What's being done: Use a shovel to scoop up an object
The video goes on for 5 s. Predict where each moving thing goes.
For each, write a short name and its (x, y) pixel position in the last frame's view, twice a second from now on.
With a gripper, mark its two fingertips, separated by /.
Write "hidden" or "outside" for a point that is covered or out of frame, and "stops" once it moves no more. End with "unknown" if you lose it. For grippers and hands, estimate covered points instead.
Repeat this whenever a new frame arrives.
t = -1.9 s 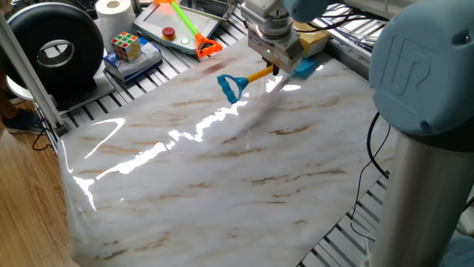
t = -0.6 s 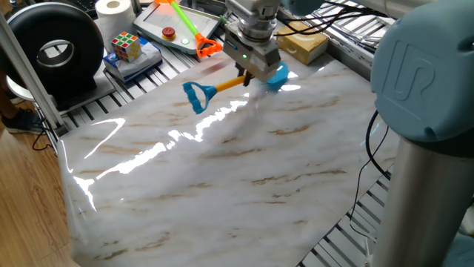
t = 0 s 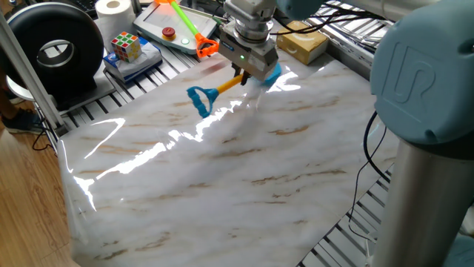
blue and yellow toy shovel: (238, 83) (246, 82) (249, 81) (251, 80) (253, 79) (258, 77) (261, 74) (266, 72) (269, 69) (271, 67) (269, 65)
gripper: (237, 83)/(235, 81) (246, 80)/(244, 79) (250, 80)/(248, 79) (250, 81)/(248, 80) (253, 81)/(251, 79) (256, 79)/(254, 78) (261, 75)/(259, 74) (266, 71)/(264, 70) (270, 69)/(268, 68) (273, 65)/(271, 64) (272, 65)/(270, 64)

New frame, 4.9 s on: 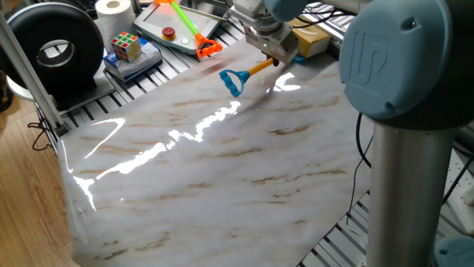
blue and yellow toy shovel: (270, 65) (266, 64) (261, 65) (261, 64) (267, 62) (272, 63) (278, 64) (277, 69) (276, 75) stops
gold tissue pack: (306, 38) (304, 39) (302, 39) (303, 37) (309, 35) (317, 36) (324, 38) (324, 43) (323, 49) (324, 49) (327, 48)
gripper: (272, 65)/(271, 64) (269, 65)/(267, 63) (265, 64)/(264, 63) (267, 64)/(265, 63) (274, 61)/(273, 59) (283, 60)/(281, 59) (286, 64)/(284, 63) (285, 70)/(283, 69) (284, 76)/(282, 75) (285, 76)/(283, 75) (289, 74)/(287, 73)

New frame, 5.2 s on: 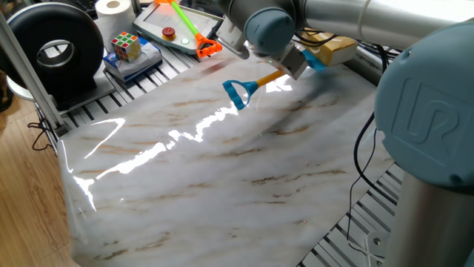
blue and yellow toy shovel: (281, 73) (278, 70) (276, 70) (278, 70) (282, 78) (289, 92) (291, 98) (290, 99) (303, 105) (317, 109) (320, 112)
gold tissue pack: (330, 47) (329, 47) (325, 47) (327, 46) (328, 53) (334, 64) (337, 70) (336, 73) (358, 81) (385, 95) (395, 118)
gripper: (290, 73)/(288, 72) (290, 68)/(288, 67) (286, 69)/(284, 67) (288, 67)/(286, 66) (292, 76)/(290, 75) (300, 89)/(298, 87) (302, 92)/(300, 90) (299, 93)/(297, 91) (313, 100)/(311, 98) (333, 109)/(332, 107) (332, 117)/(332, 115)

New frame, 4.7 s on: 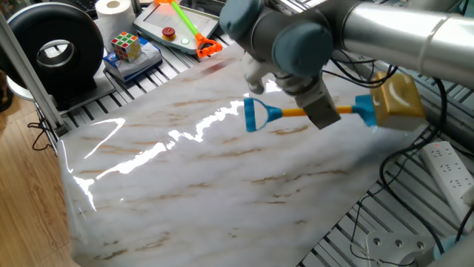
blue and yellow toy shovel: (321, 111) (319, 113) (315, 116) (309, 119) (304, 122) (301, 124) stops
gold tissue pack: (396, 102) (395, 129) (391, 155) (377, 177) (368, 191) stops
gripper: (335, 112)/(334, 110) (330, 120)/(330, 117) (326, 124)/(327, 122) (313, 128)/(314, 126) (304, 126)/(306, 124) (300, 124)/(303, 122) (282, 133)/(308, 112) (273, 131)/(297, 110) (296, 121)/(301, 116) (253, 122)/(257, 117) (239, 123)/(244, 119)

